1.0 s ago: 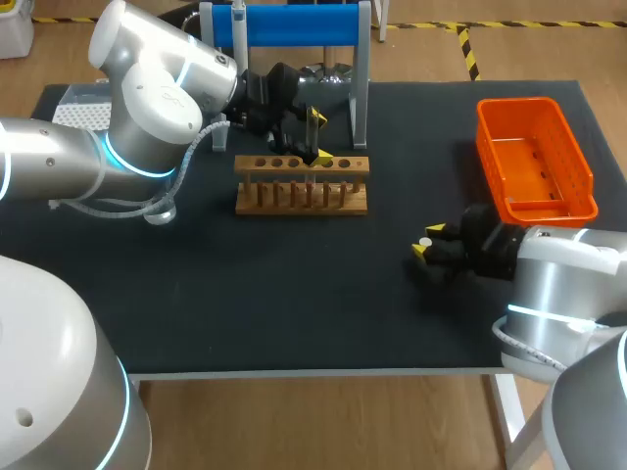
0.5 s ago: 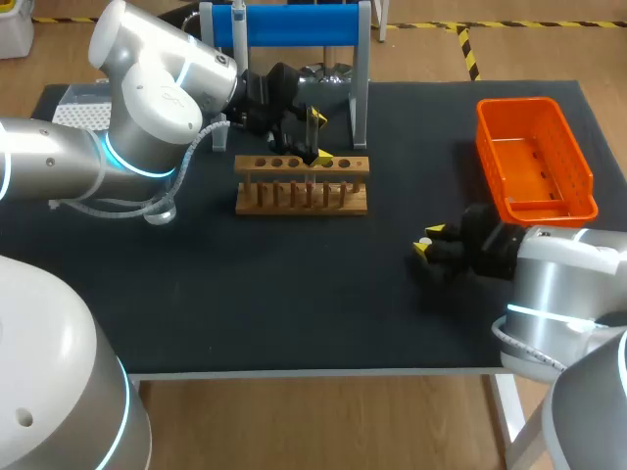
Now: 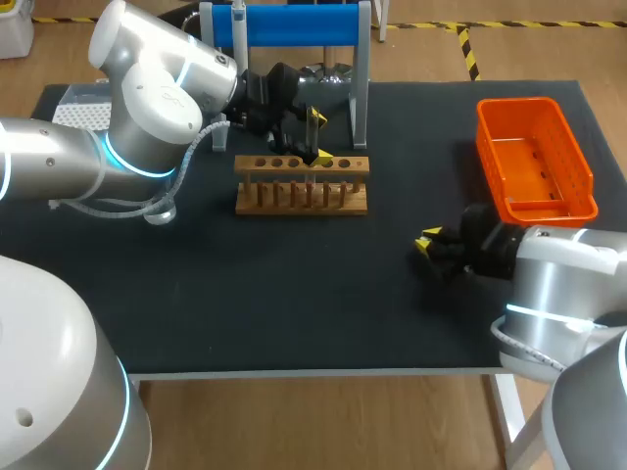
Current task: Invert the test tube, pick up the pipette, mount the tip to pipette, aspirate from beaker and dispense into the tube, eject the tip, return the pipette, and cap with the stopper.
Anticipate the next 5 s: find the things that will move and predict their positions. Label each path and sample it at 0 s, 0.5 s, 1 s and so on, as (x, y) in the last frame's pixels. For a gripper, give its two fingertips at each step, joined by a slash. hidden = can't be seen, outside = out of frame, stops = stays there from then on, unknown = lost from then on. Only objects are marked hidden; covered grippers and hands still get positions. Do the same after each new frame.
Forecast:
small white stopper: (424, 243) (421, 209) (418, 174) (418, 159) (411, 149) (375, 118) (348, 101) (329, 97) (319, 96) (315, 98) (314, 100)
robot's right gripper: (415, 243)/(420, 237) (413, 230)/(418, 223) (407, 175)/(411, 167) (407, 161)/(410, 153) (400, 152)/(402, 144) (364, 122)/(365, 114) (337, 106)/(337, 99) (318, 102)/(318, 94) (308, 102)/(308, 94) (305, 105)/(304, 98) (303, 108)/(303, 101)

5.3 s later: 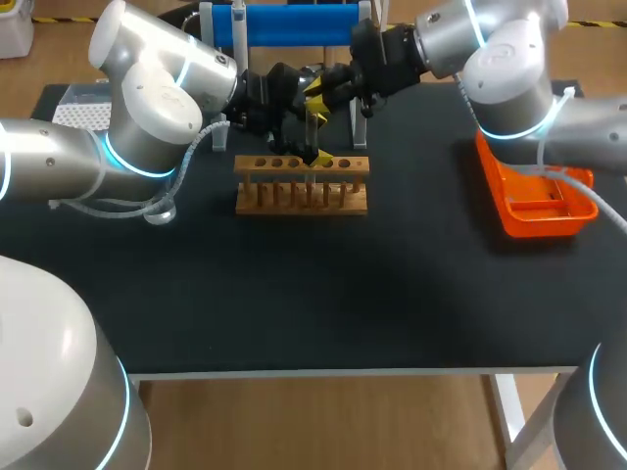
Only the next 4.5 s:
robot's right gripper: (303, 106)/(302, 99) (302, 106)/(302, 99) (301, 108)/(301, 101) (301, 108)/(300, 101) (301, 110)/(300, 103) (301, 115)/(300, 108) (301, 117)/(300, 105) (310, 115)/(308, 83) (311, 95)/(311, 88) (305, 97)/(305, 97)

